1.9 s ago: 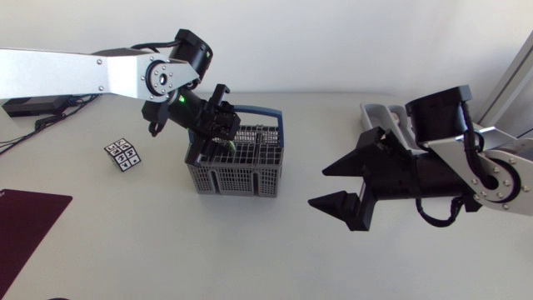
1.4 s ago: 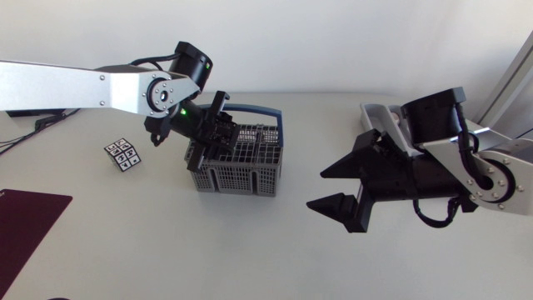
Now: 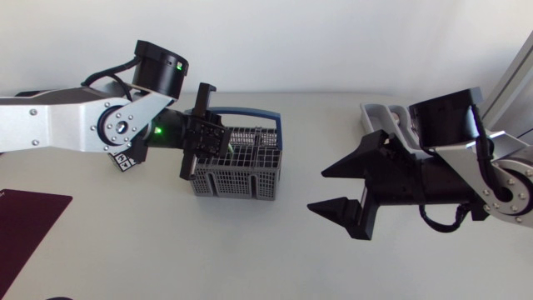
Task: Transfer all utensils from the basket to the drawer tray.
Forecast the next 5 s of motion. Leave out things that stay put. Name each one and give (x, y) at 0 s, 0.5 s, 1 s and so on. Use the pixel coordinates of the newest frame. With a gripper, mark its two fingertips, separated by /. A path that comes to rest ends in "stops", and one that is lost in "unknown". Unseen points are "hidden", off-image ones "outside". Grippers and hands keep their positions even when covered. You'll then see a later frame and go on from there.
light green spoon: (231, 152) hidden hidden hidden hidden hidden (234, 148) (232, 140) (225, 123) (238, 131) (270, 161)
robot's left gripper: (232, 120)/(224, 151) (235, 131)/(224, 159) (236, 128)/(221, 153) (240, 129)/(223, 153) (239, 131)/(222, 154) (239, 131)/(221, 154) (239, 116)/(221, 141) (235, 103)/(217, 132) (225, 91)/(209, 124) (216, 90)/(219, 133) (260, 135)/(281, 163)
robot's right gripper: (306, 210)/(322, 175) (306, 210)/(322, 176) (304, 213)/(320, 180) (304, 213)/(319, 179) (304, 213)/(319, 179) (304, 213)/(319, 179) (304, 214)/(320, 180) (305, 215)/(321, 179) (306, 216)/(322, 179) (308, 214)/(329, 172) (302, 210)/(327, 165)

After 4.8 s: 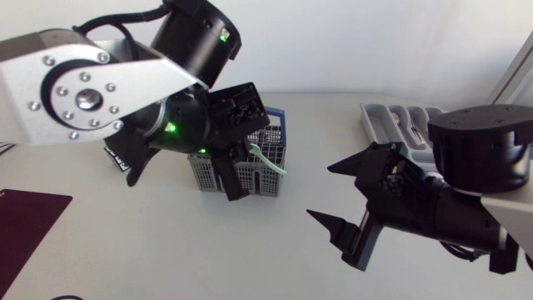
light green spoon: (265, 159) (277, 164) (289, 169) (297, 172) (305, 181) (350, 185) (416, 182) (443, 178) (449, 179) stops
robot's left gripper: (243, 128)/(255, 164) (267, 150)/(293, 166) (266, 157)/(292, 169) (266, 160)/(292, 171) (265, 134)/(291, 142) (214, 71)/(242, 80) (190, 95)/(216, 107) (180, 110)/(206, 122) (169, 121)/(194, 132) (151, 129)/(176, 141) (152, 137)/(175, 148)
robot's right gripper: (306, 215)/(329, 170) (296, 201)/(320, 160) (293, 186)/(302, 171) (293, 174)/(294, 171) (292, 183)/(294, 180) (356, 186)/(357, 183) (409, 185)/(409, 183) (441, 181)/(441, 179) (449, 176)/(452, 164) (447, 177)/(457, 149) (352, 179)/(363, 147)

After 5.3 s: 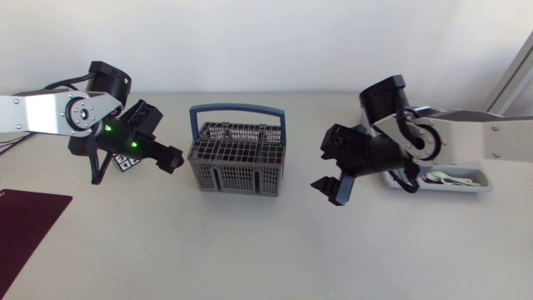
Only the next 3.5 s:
robot's left gripper: (160, 150)/(182, 160) (181, 156)/(201, 169) (195, 167)/(214, 183) (192, 166)/(210, 182) (158, 146)/(180, 162) (124, 135)/(153, 149) (93, 132)/(129, 147) (78, 149)/(116, 159)
robot's right gripper: (313, 189)/(325, 159) (298, 175)/(314, 150) (294, 170)/(311, 146) (290, 172)/(307, 148) (297, 170)/(315, 144) (338, 153)/(367, 129) (385, 151)/(426, 129) (423, 156)/(476, 140)

